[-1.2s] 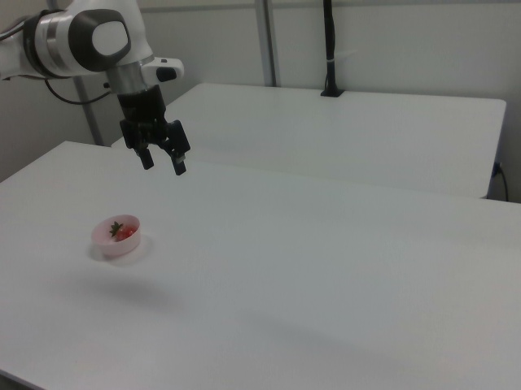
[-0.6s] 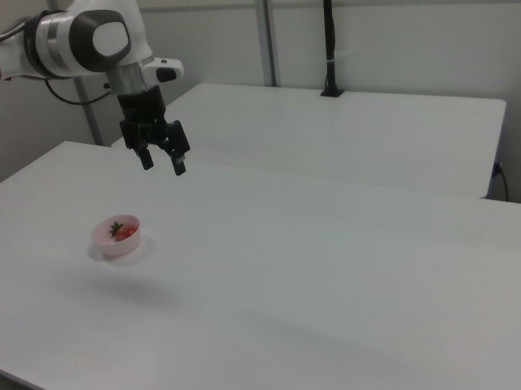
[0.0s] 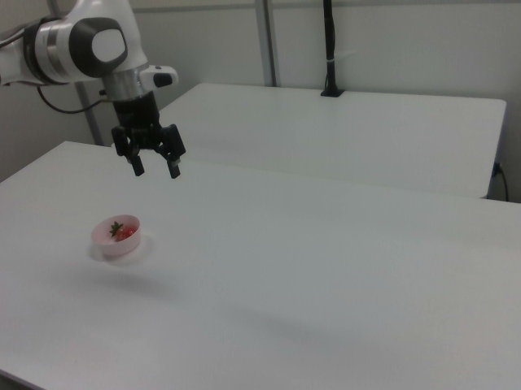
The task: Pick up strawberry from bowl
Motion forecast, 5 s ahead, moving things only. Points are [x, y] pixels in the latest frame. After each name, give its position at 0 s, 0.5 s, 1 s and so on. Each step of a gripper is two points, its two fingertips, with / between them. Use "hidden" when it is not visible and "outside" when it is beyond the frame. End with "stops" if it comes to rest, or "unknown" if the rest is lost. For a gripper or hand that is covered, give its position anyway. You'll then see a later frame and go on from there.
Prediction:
red strawberry: [123, 232] [123, 232] [123, 232] [123, 232] [123, 232] [123, 232] [122, 232] [122, 232] [121, 232] [120, 226] [119, 219]
black robot gripper: [140, 174]/[175, 176] [128, 187]/[163, 186] [117, 201]/[152, 195] [108, 214]/[143, 206] [105, 225]/[139, 218] [103, 237]/[135, 230] [106, 238]/[134, 231] [109, 238]/[133, 231] [112, 237]/[132, 231] [111, 231]/[130, 224] [110, 224]/[128, 218]

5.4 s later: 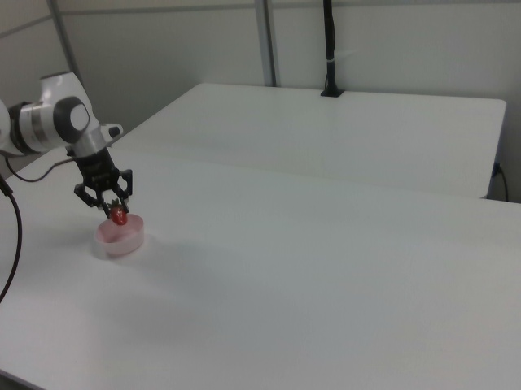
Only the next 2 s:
red strawberry: [118, 214] [138, 240] [158, 266] [173, 290] [171, 301]
black robot gripper: [109, 218]/[127, 212] [129, 242]/[148, 238] [148, 265]/[169, 264] [162, 280]/[188, 281] [154, 265]/[194, 266]

